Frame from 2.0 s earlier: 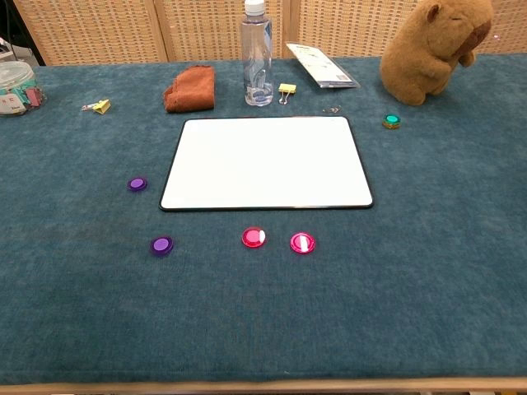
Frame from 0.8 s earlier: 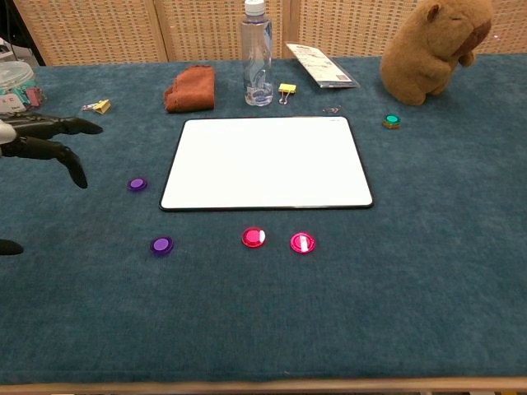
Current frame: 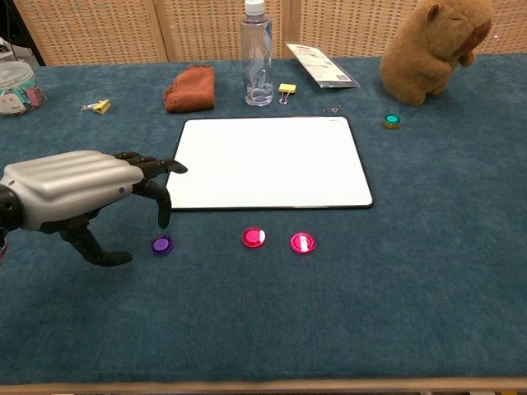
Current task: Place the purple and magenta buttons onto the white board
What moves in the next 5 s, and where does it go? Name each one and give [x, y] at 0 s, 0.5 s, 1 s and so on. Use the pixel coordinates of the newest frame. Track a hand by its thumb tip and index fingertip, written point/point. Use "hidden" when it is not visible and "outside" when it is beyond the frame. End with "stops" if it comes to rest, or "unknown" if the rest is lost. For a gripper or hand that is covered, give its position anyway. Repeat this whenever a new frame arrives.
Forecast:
purple button: [162, 245] [162, 245] [161, 245] [156, 243] [167, 190] [194, 157] [206, 173] stops
purple button: hidden hidden hidden hidden [137, 184] [137, 184] [137, 184] [137, 184] [136, 182] [134, 181] [136, 162]
left robot hand: [131, 257]/[163, 226] [140, 254]/[168, 228] [149, 259]/[174, 234] [150, 257]/[166, 235] [162, 203]/[177, 183] [190, 169]/[202, 151] [184, 173]/[207, 138] [139, 188]/[157, 163] [134, 191]/[148, 173] [136, 188]/[141, 180] [139, 170]/[142, 164]

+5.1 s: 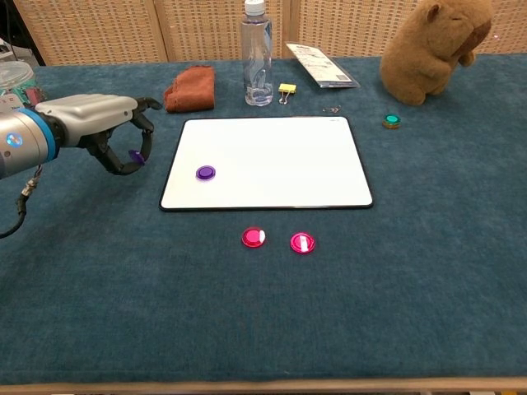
purple button: [137, 157] [178, 133] [198, 148] stops
magenta button: [302, 243] [302, 243] [302, 243] [302, 243] [302, 243] [302, 243] [302, 243] [302, 243] [302, 243] [304, 242] [305, 224]
left robot hand: [139, 165]/[143, 160] [180, 141]/[184, 135] [197, 141]/[216, 121] [177, 143]/[204, 82] outside outside outside outside outside outside outside
right robot hand: outside outside outside outside [525, 197]/[511, 124] [456, 218]/[435, 158] [336, 253]/[307, 214] [315, 257]/[285, 221] [306, 255]/[281, 225] [309, 256]/[290, 231] [307, 237]/[296, 217]

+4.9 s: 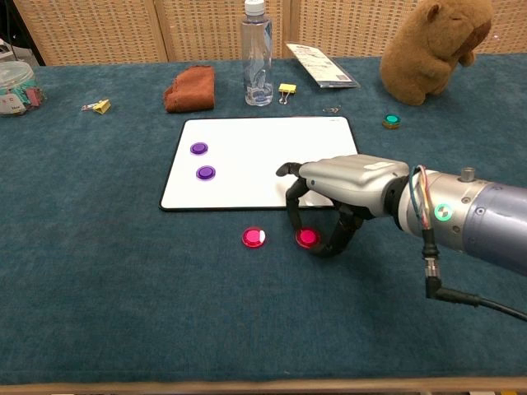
magenta button: [308, 238] [297, 179] [299, 161] [300, 169] [300, 169] hidden hidden hidden hidden [300, 169] [300, 169]
magenta button: [254, 237] [254, 237] [254, 237] [254, 237] [254, 237] [254, 237] [254, 237] [254, 236] [254, 230] [259, 188] [279, 134]
right robot hand: [310, 250]/[298, 230] [298, 190]/[289, 173] [300, 172]/[290, 152] [299, 186]/[281, 149] [281, 205]/[260, 165] [257, 241]/[237, 204] [253, 249]/[235, 215] [252, 248]/[239, 223] [251, 244]/[244, 225] [257, 200]/[248, 182] [276, 143]/[272, 129]

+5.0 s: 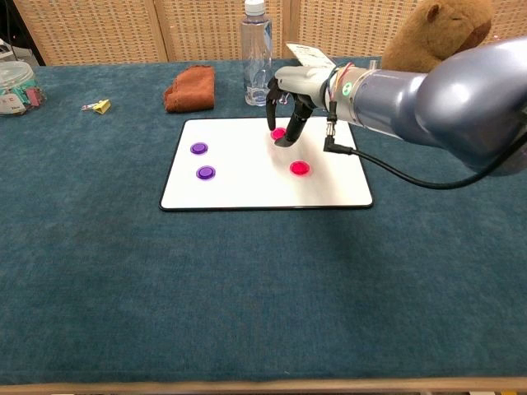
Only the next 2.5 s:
magenta button: [279, 134] [265, 126] [274, 136] [276, 142] stops
right robot hand: [276, 143]/[272, 129] [263, 134]/[258, 121] [270, 143]/[268, 131] [268, 138]/[262, 131] [275, 121]/[267, 112] [436, 134]/[401, 60]

